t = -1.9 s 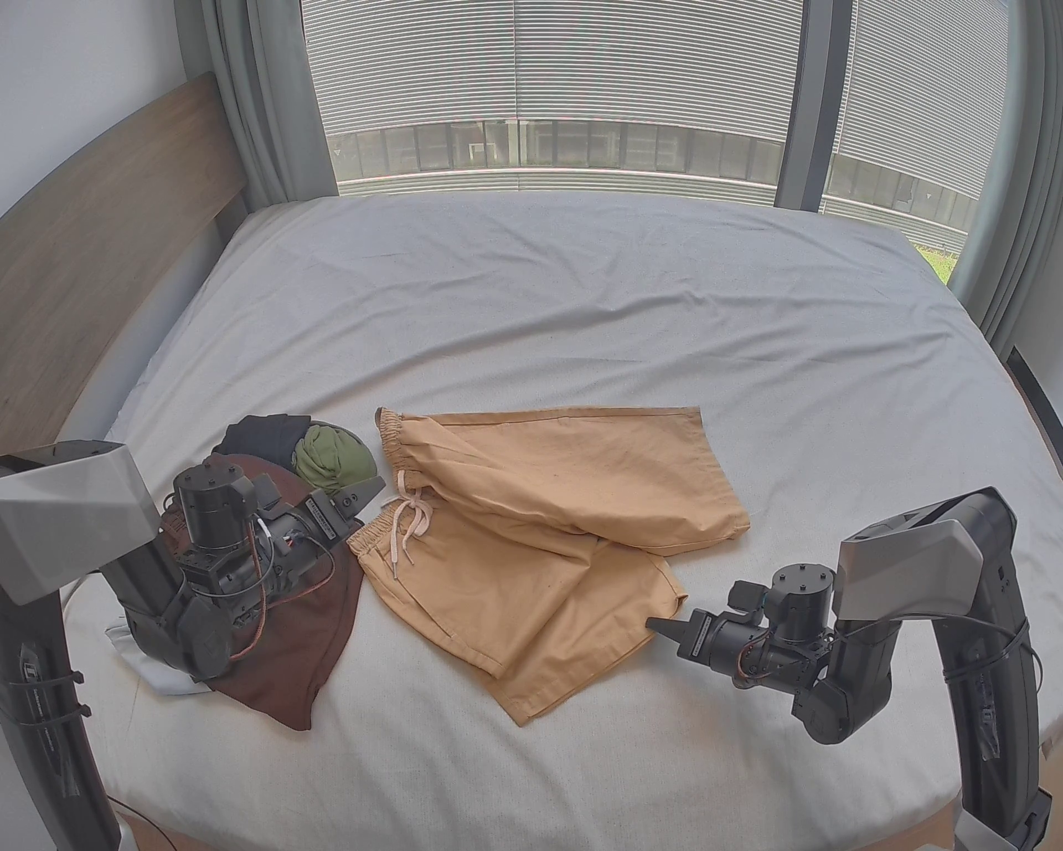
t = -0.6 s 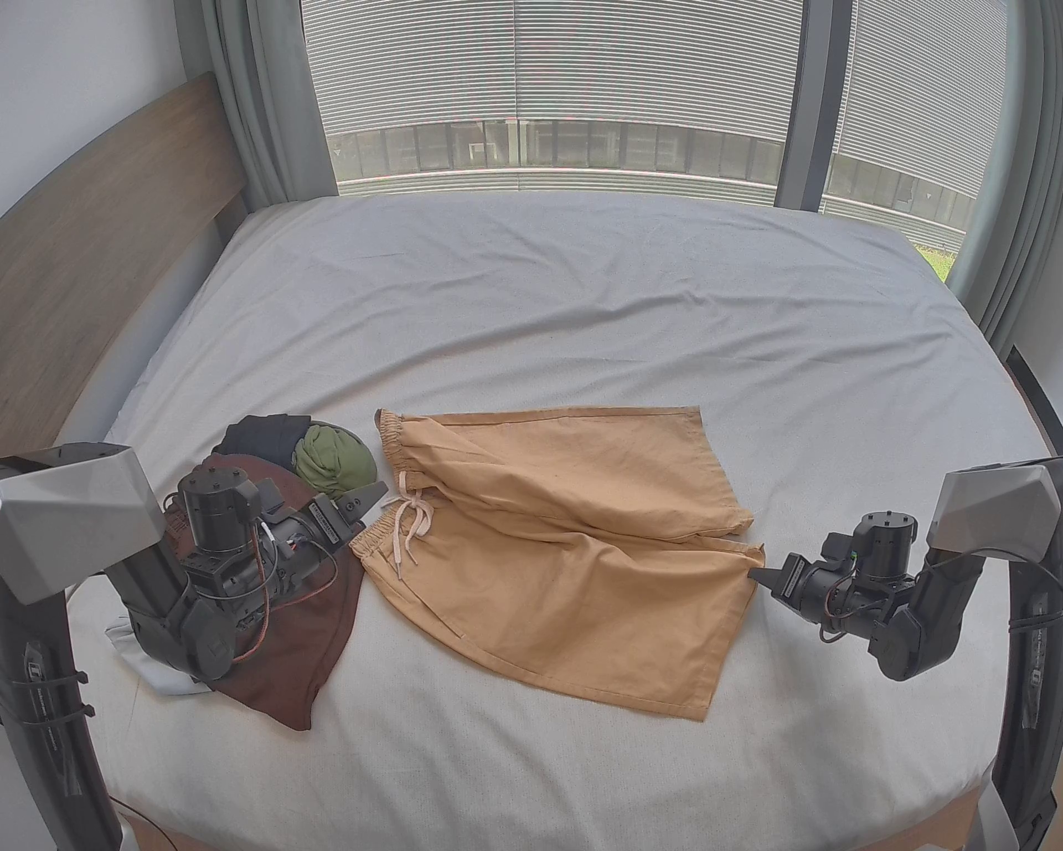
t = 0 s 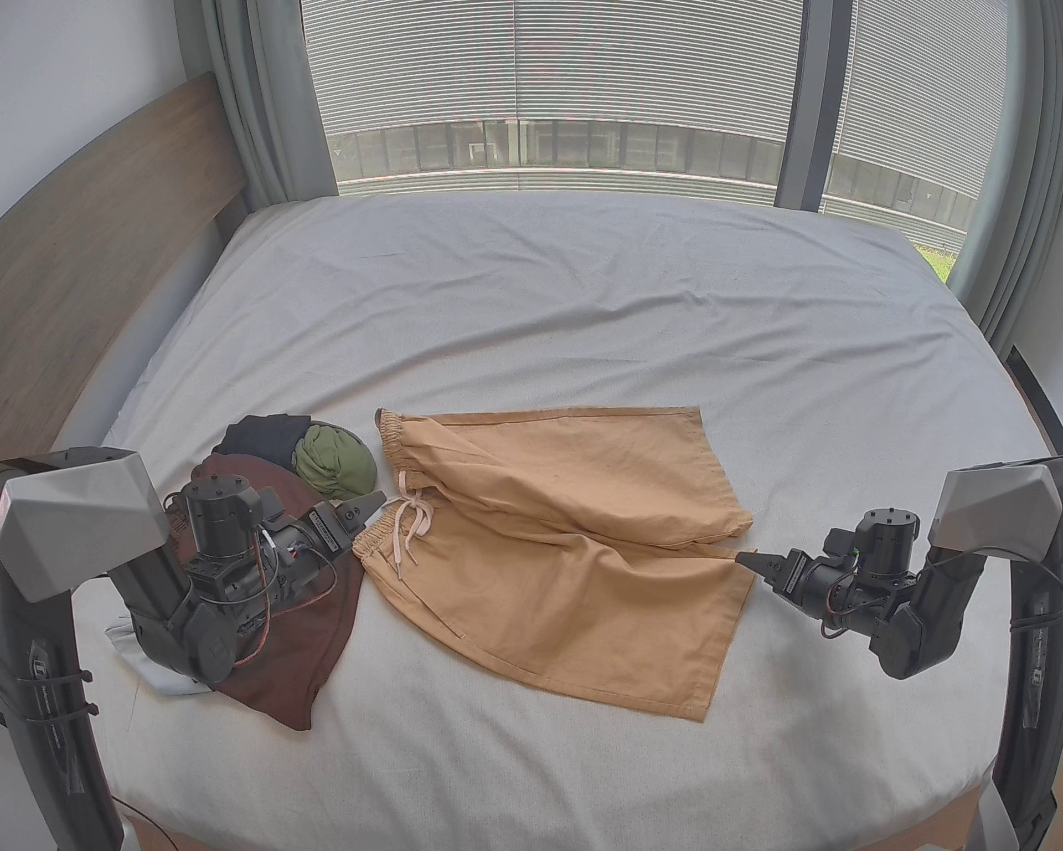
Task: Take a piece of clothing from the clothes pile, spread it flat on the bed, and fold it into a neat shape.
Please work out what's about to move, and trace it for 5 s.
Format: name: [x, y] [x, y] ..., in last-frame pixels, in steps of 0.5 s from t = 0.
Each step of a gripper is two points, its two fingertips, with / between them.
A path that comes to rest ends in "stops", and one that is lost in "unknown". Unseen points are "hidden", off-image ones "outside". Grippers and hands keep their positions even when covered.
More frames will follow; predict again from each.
robot's left gripper: [335, 531]/[381, 496] [327, 551]/[376, 520] [340, 556]/[388, 527] [352, 549]/[400, 521] [368, 549]/[393, 535] [374, 541]/[378, 539] [374, 540]/[378, 538] [374, 540]/[378, 538] [374, 540]/[377, 537] [373, 541]/[376, 540] [364, 580]/[368, 578]
robot's right gripper: [742, 554]/[767, 572] [740, 539]/[777, 565] [744, 523]/[780, 550] [744, 516]/[780, 543] [741, 524]/[777, 551] [702, 632]/[749, 646] [677, 676]/[727, 685] [665, 692]/[718, 698] [653, 687]/[704, 698] [686, 693]/[688, 694] [712, 699]/[714, 699]

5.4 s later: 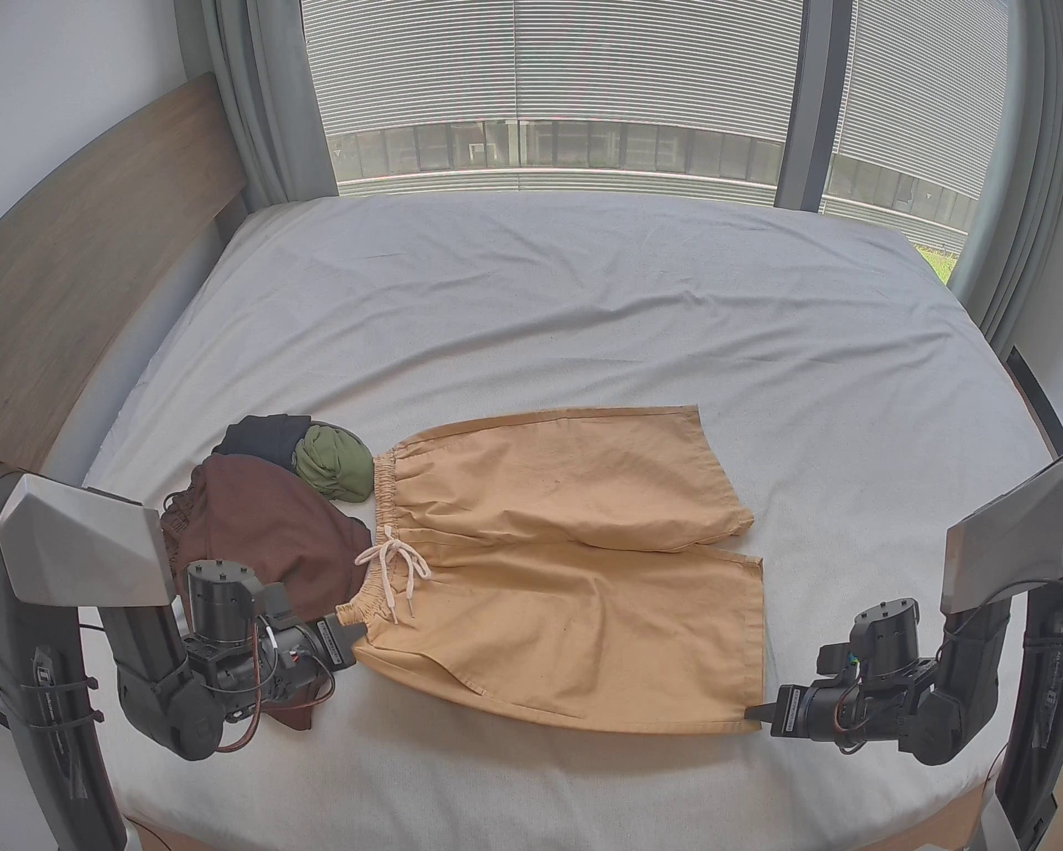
tan drawstring shorts: [565, 575] [566, 585] [566, 592] [566, 592] [566, 592] [565, 602] [561, 612] [561, 592] [563, 552] [566, 542] [568, 532]
robot's left gripper: [360, 625]/[364, 624] [364, 655]/[368, 654] [369, 674]/[374, 674] [373, 672]/[377, 672] [373, 673]/[377, 672] [370, 698]/[374, 697] [363, 733]/[367, 733] [367, 672]/[371, 672] [368, 594]/[371, 592] [370, 579]/[373, 577] [366, 567]/[370, 564]
robot's right gripper: [747, 708]/[750, 709] [756, 715]/[758, 715] [734, 706]/[774, 709] [714, 731]/[768, 730] [727, 728]/[740, 728] [755, 728]/[758, 728] [757, 727]/[760, 727] [761, 668]/[764, 668] [768, 581]/[771, 582] [761, 550]/[763, 551] [752, 481]/[755, 482]

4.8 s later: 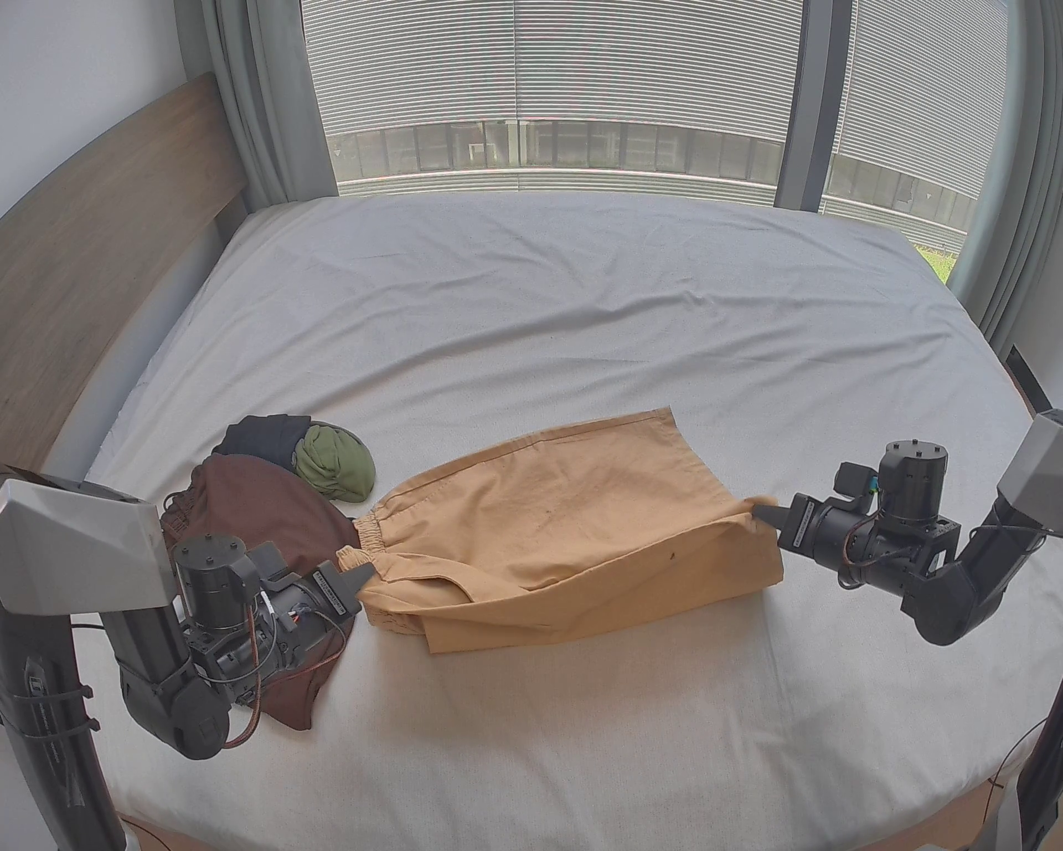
tan drawstring shorts: [568, 537] [568, 526] [567, 517] [564, 516] [561, 516] [558, 516] [554, 518] stops
robot's left gripper: [367, 569]/[371, 566] [367, 565]/[371, 563] [364, 550]/[367, 547] [356, 530]/[360, 527] [356, 525]/[360, 522] [358, 519]/[361, 516] [338, 531]/[376, 495] [320, 510]/[362, 467] [342, 518]/[392, 481] [345, 533]/[399, 501] [346, 538]/[399, 507]
robot's right gripper: [757, 507]/[760, 507] [746, 441]/[748, 442] [728, 396]/[731, 397] [717, 395]/[720, 396] [714, 388]/[717, 389] [704, 389]/[707, 390] [683, 375]/[717, 393] [685, 406]/[733, 430] [707, 477]/[756, 506] [707, 515]/[754, 543] [689, 523]/[732, 555]

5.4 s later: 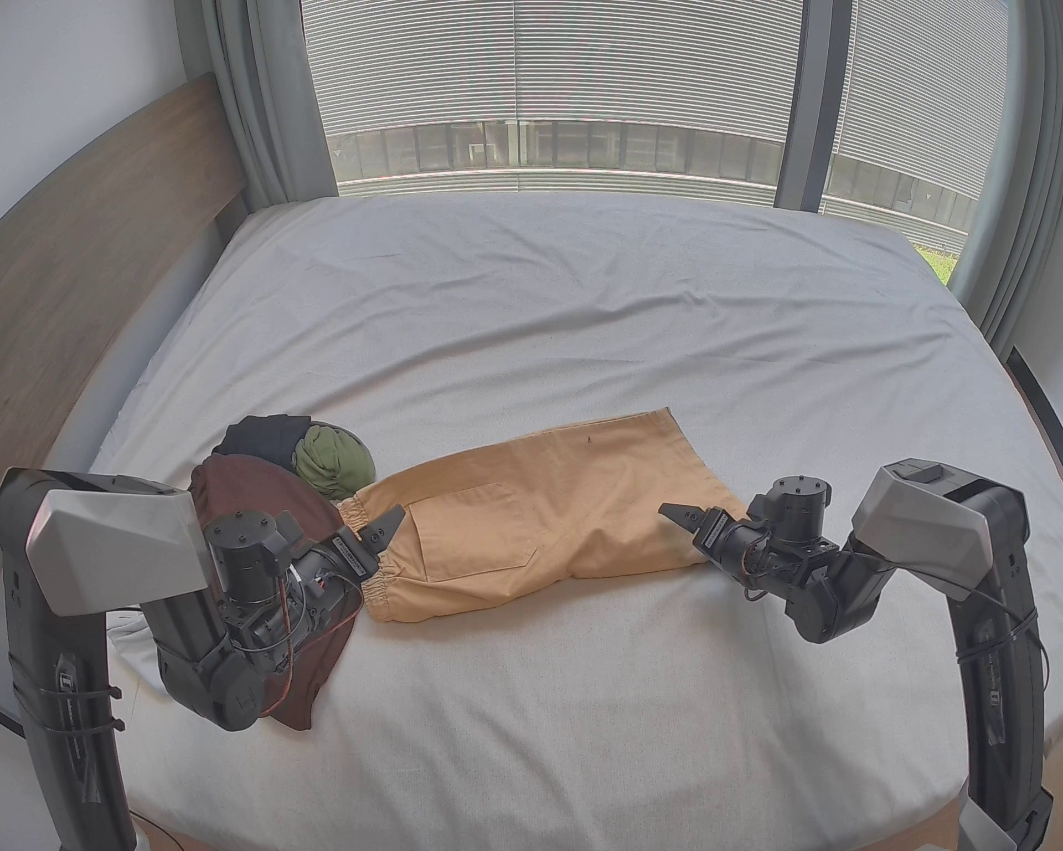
tan drawstring shorts: [550, 519] [550, 519] [554, 523] [574, 547] [605, 588] [616, 600] [616, 603] [616, 603] [618, 603] [618, 603] [607, 604]
robot's left gripper: [346, 540]/[399, 509] [346, 542]/[399, 510] [348, 543]/[400, 511] [347, 546]/[400, 514] [349, 551]/[402, 520] [371, 590]/[422, 561] [393, 620]/[446, 592] [422, 644]/[472, 612] [447, 629]/[494, 595] [468, 612]/[473, 608] [450, 615]/[455, 611]
robot's right gripper: [664, 507]/[702, 541] [644, 509]/[678, 541] [659, 533]/[663, 537] [682, 563]/[685, 565] [735, 626]/[739, 628] [736, 636]/[768, 646] [730, 665]/[782, 676] [730, 652]/[782, 663] [731, 640]/[782, 653] [735, 637]/[786, 648] [756, 604]/[804, 617]

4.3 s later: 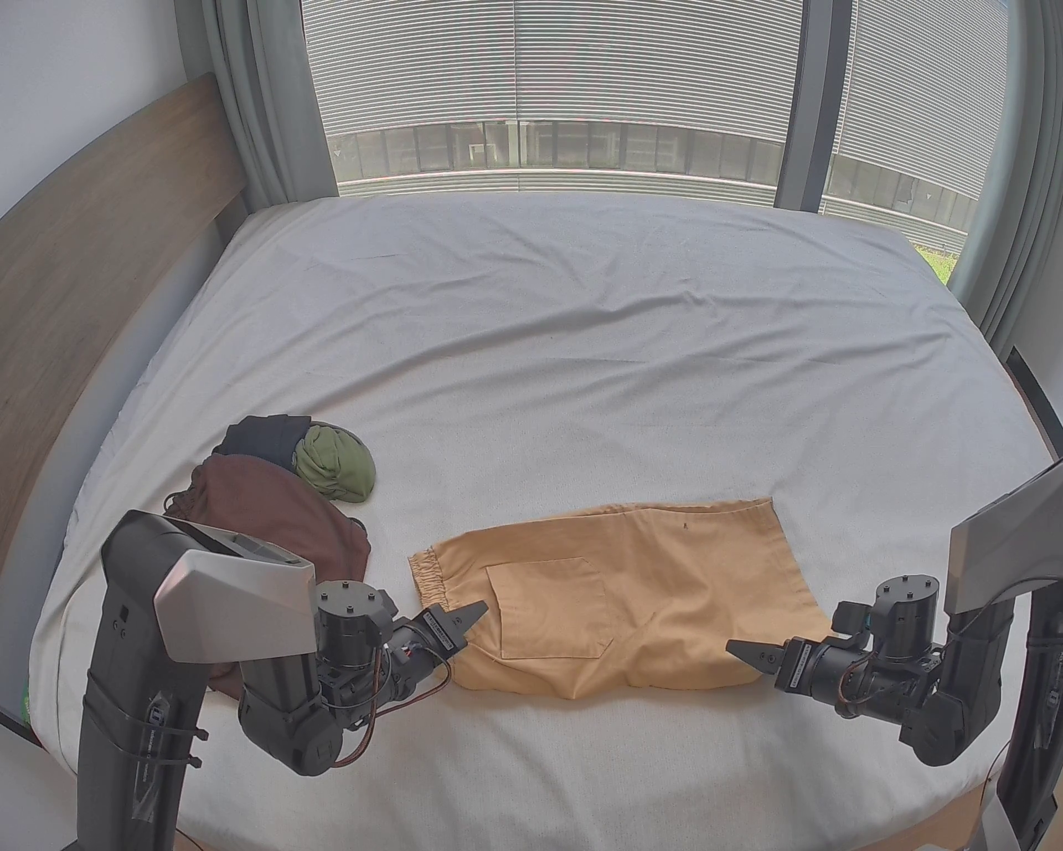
tan drawstring shorts: [620, 603] [615, 603] [595, 605] [566, 608] [562, 609] [592, 608] [614, 611] [636, 614] [648, 618] stops
robot's left gripper: [456, 625]/[486, 602] [459, 617]/[464, 613] [433, 606]/[439, 602] [365, 607]/[371, 603] [395, 584]/[400, 580] [497, 566]/[504, 563] [584, 567]/[591, 564] [643, 576]/[650, 573] [662, 589]/[673, 584] [610, 602]/[674, 581] [498, 589]/[566, 572]
robot's right gripper: [731, 641]/[782, 652] [748, 619]/[798, 631] [754, 604]/[803, 618] [747, 615]/[797, 628] [745, 617]/[795, 630] [747, 613]/[796, 627] [746, 607]/[795, 621] [753, 593]/[800, 610] [756, 588]/[803, 606] [755, 592]/[802, 609] [751, 601]/[799, 617]

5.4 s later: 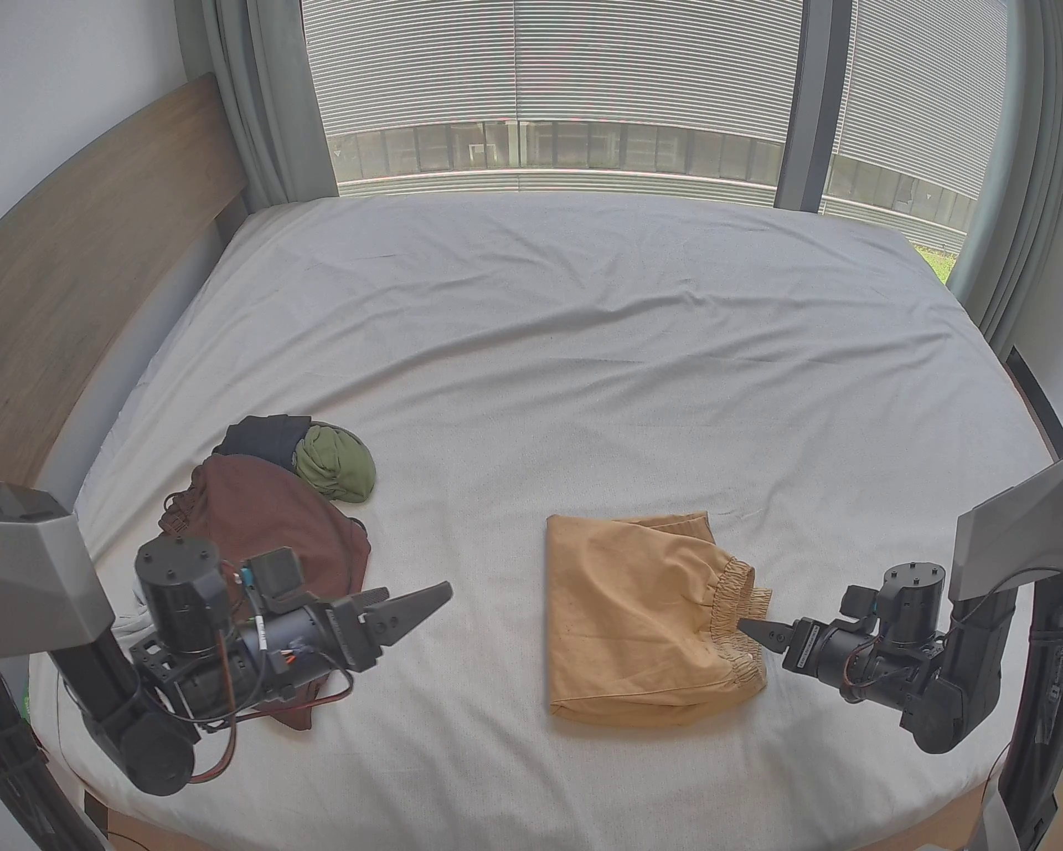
tan drawstring shorts: [651, 623] [651, 623] [651, 623] [650, 622] [648, 621] [647, 620] [645, 619] [641, 610] [636, 573] [628, 515] [620, 469]
robot's left gripper: [390, 591]/[451, 589] [335, 608]/[399, 630] [332, 622]/[395, 641] [334, 629]/[396, 648] [333, 630]/[396, 649] [326, 632]/[390, 659] [319, 629]/[384, 657] stops
robot's right gripper: [743, 618]/[792, 633] [731, 643]/[779, 661] [713, 643]/[761, 662] [686, 646]/[733, 668] [682, 653]/[712, 667] [693, 656]/[702, 660] [689, 649]/[698, 654] [687, 628]/[696, 633] [675, 553]/[683, 558] [661, 474]/[668, 481] [643, 390]/[651, 399]

